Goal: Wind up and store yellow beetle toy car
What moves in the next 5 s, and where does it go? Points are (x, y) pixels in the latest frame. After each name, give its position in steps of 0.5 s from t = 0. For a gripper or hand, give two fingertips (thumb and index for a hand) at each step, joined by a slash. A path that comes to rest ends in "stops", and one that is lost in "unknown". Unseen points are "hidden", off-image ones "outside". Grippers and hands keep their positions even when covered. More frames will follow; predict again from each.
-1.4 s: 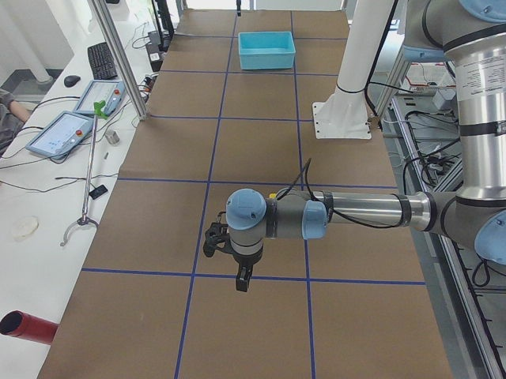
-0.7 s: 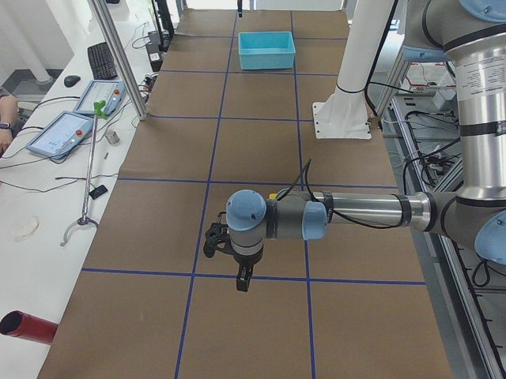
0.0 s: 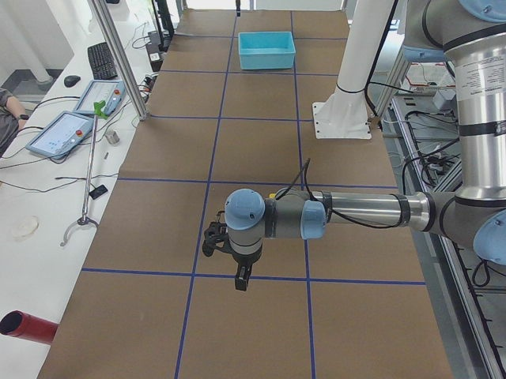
hand on the left: (19, 125)/(17, 133) (25, 117)/(25, 124) (30, 109)/(34, 114) (30, 108)/(35, 113) (22, 115)/(26, 121) (15, 122)/(18, 129) outside outside outside outside (3, 136)/(3, 145)
robot's left gripper: (244, 285)/(251, 256) (244, 283)/(251, 254) (244, 278)/(251, 250) (241, 265)/(249, 238) (235, 216)/(248, 194) (252, 171)/(271, 158) (259, 161)/(281, 156) (263, 168)/(285, 168) (265, 185)/(287, 185) (265, 192)/(287, 191) (265, 193)/(287, 191)

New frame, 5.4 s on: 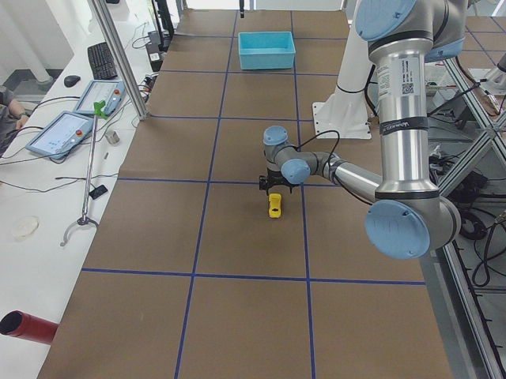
robot's left gripper: (268, 195)/(289, 193) (268, 196)/(289, 195) (267, 197)/(287, 196) (265, 198)/(286, 197) (264, 198)/(285, 198) (265, 200)/(284, 199) (269, 200)/(281, 199) (269, 197)/(280, 196) (270, 191)/(281, 192) (274, 190)/(285, 191) (275, 190)/(286, 191)

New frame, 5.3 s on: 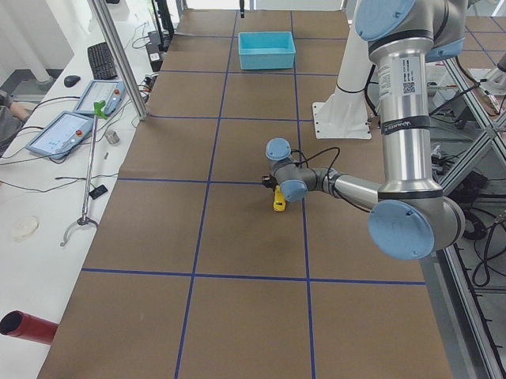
yellow beetle toy car: (279, 199) (277, 203) (275, 206) (274, 212) (274, 218) (274, 224) (274, 230) (274, 234) stops
robot's left gripper: (274, 191)/(286, 191) (271, 194)/(283, 194) (270, 198)/(281, 198) (268, 202)/(280, 202) (268, 208)/(280, 209) (269, 215)/(280, 215) (268, 221)/(280, 222) (268, 225)/(280, 226) (269, 229)/(281, 230) stops

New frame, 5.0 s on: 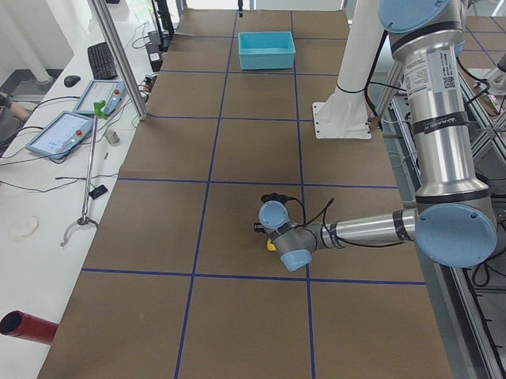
yellow beetle toy car: (273, 238) (279, 174) (285, 111) (287, 88) (288, 75) stops
robot's left gripper: (266, 232)/(282, 232) (262, 232)/(285, 233) (261, 231)/(284, 231) (259, 231)/(282, 231) (257, 232)/(280, 231) (252, 235)/(275, 229) (245, 244)/(266, 232) (239, 251)/(257, 233) (235, 249)/(250, 228) (237, 245)/(249, 222) (239, 241)/(248, 216)
robot's right gripper: (241, 20)/(241, 15) (241, 20)/(241, 15) (241, 20)/(241, 15) (241, 20)/(241, 15) (240, 19)/(240, 14) (239, 17)/(237, 13) (238, 22)/(234, 17) (238, 32)/(229, 27) (248, 51)/(236, 47) (264, 64)/(249, 63) (273, 66)/(258, 67)

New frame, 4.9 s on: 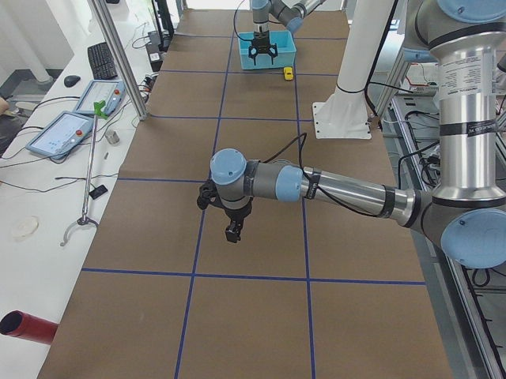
yellow beetle toy car: (289, 73) (289, 73) (289, 73) (289, 73) (289, 73) (289, 73) (289, 73) (289, 73) (289, 72) (285, 65) (275, 55)
robot's left gripper: (237, 239)/(247, 215) (244, 251)/(254, 226) (245, 260)/(254, 234) (245, 264)/(253, 238) (244, 266)/(253, 239) (249, 269)/(257, 242) stops
robot's right gripper: (271, 66)/(255, 67) (281, 67)/(265, 68) (293, 68)/(279, 71) (298, 69)/(283, 72) (298, 70)/(283, 71) (299, 72)/(284, 74) (297, 73)/(283, 74) (297, 73)/(282, 75) (293, 74)/(284, 75) (291, 68)/(283, 69) (282, 52)/(275, 53)

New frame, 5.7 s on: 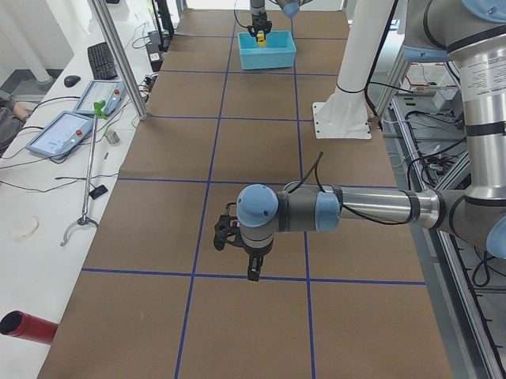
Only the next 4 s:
yellow beetle toy car: (261, 40) (262, 43) (262, 45) (263, 48) (264, 52) stops
robot's left gripper: (255, 274)/(260, 244) (251, 277)/(256, 248) (229, 279)/(236, 250) (220, 279)/(227, 249) (216, 277)/(223, 248) (212, 287)/(220, 258) (212, 292)/(220, 263) stops
robot's right gripper: (265, 41)/(258, 43) (263, 49)/(257, 51) (265, 51)/(258, 52) (267, 51)/(261, 53) (272, 47)/(258, 50) (266, 32)/(251, 33) (241, 13)/(230, 9) (234, 2)/outside outside

